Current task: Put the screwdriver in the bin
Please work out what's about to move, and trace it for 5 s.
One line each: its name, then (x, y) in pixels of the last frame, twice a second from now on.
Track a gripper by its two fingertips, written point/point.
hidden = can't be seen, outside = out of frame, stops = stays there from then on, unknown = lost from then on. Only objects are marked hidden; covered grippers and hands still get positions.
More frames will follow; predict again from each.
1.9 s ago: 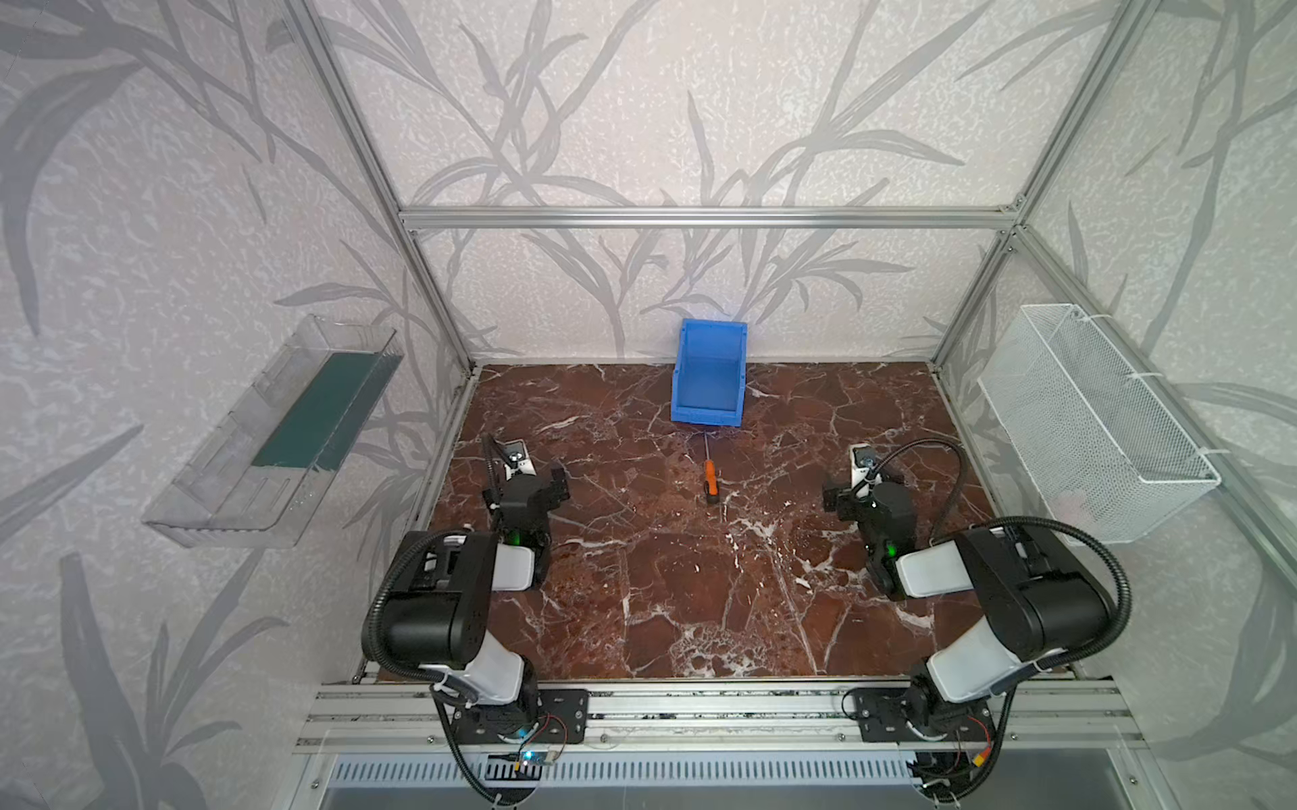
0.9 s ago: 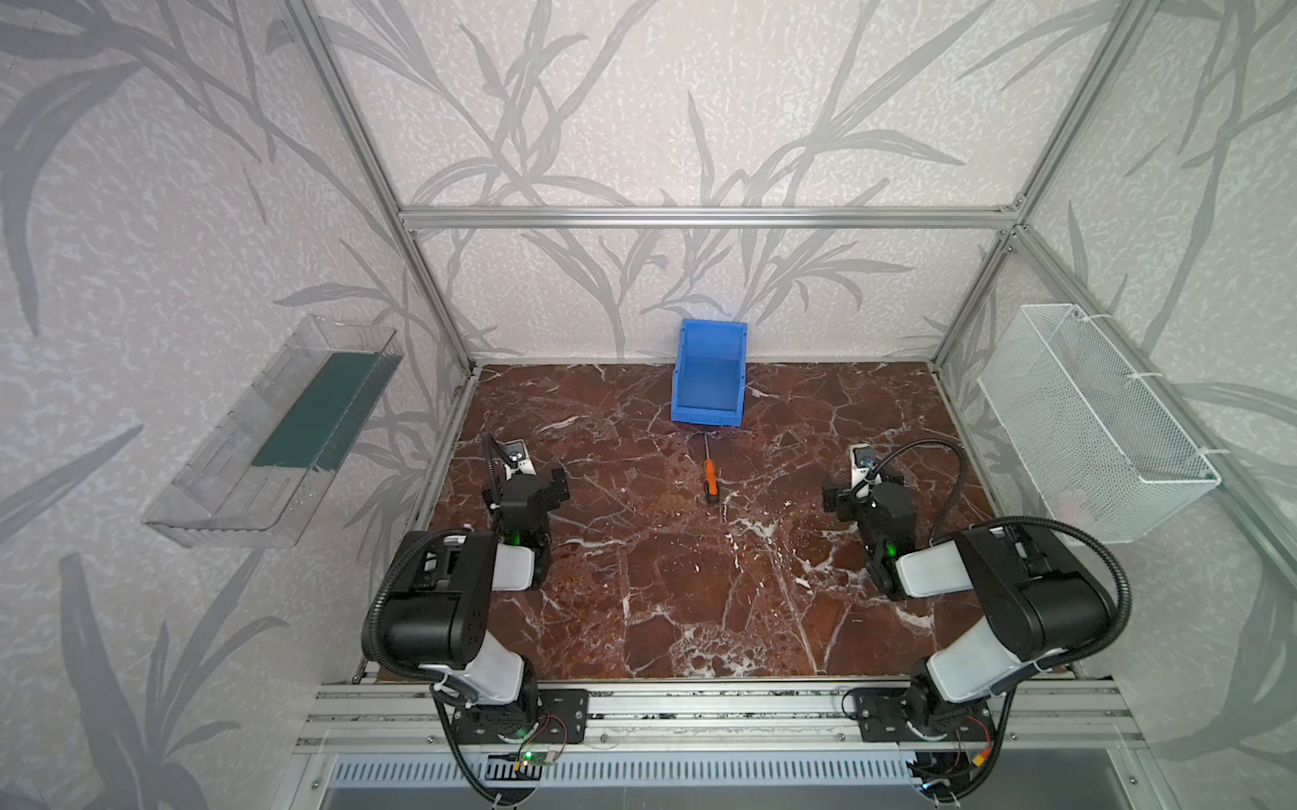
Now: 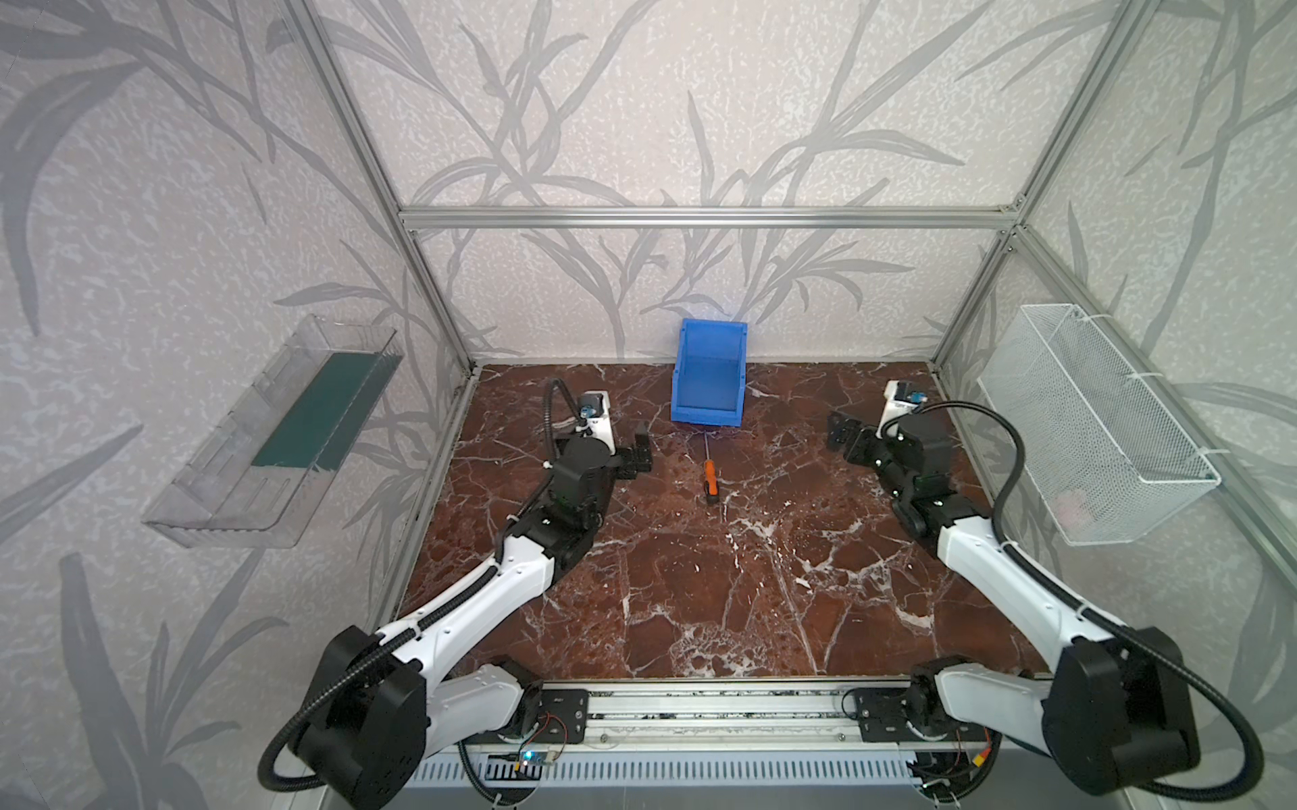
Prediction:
orange-handled screwdriver: (711, 476) (711, 476) (710, 475) (711, 431) (716, 381) (701, 371) (712, 369) (707, 378) (707, 391) stops
left gripper: (644, 437)/(648, 466) (638, 447)/(644, 475) (639, 458)/(645, 485) (644, 447)/(650, 475) (654, 425)/(660, 451) (660, 421)/(666, 446) (662, 426)/(668, 449) (663, 427)/(669, 450) (662, 427)/(669, 449) (659, 424)/(665, 448) (636, 422)/(644, 452)
right gripper: (829, 443)/(835, 415) (738, 483)/(745, 464) (705, 496)/(714, 487) (711, 458)/(720, 451) (719, 411)/(727, 403) (703, 400)/(713, 393) (712, 397)/(721, 391) (705, 403)/(715, 399) (706, 409)/(715, 402) (712, 409)/(710, 384) (777, 414)/(774, 382)

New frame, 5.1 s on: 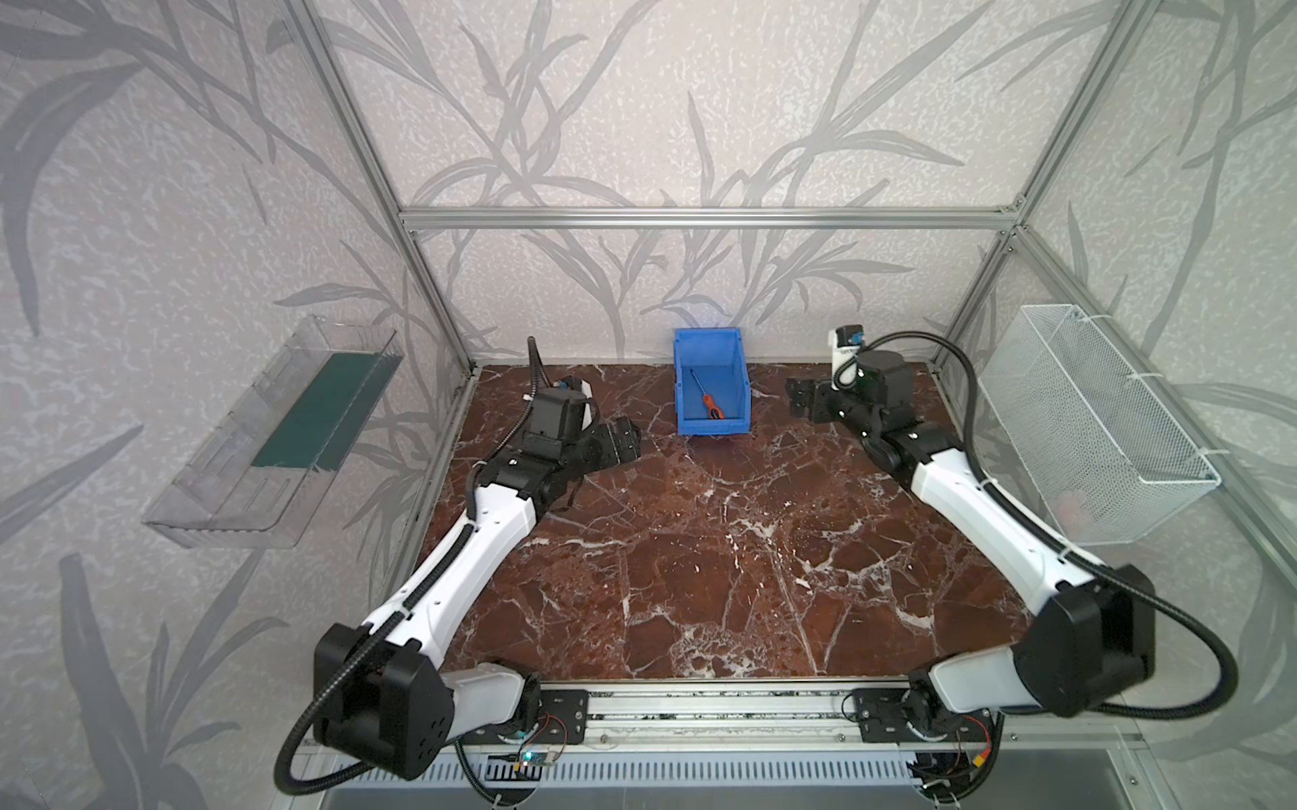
left gripper: (630, 421)/(638, 454) (598, 411)/(604, 446) (586, 437)/(588, 463) (587, 434)/(588, 460) (573, 470)/(575, 496) stops
right gripper: (792, 415)/(790, 383) (849, 478)/(855, 450) (854, 499)/(860, 473) (855, 502)/(861, 477) (855, 506)/(861, 482) (848, 508)/(853, 484) (830, 517)/(832, 492) (823, 523)/(825, 500) (823, 515)/(825, 493) stops

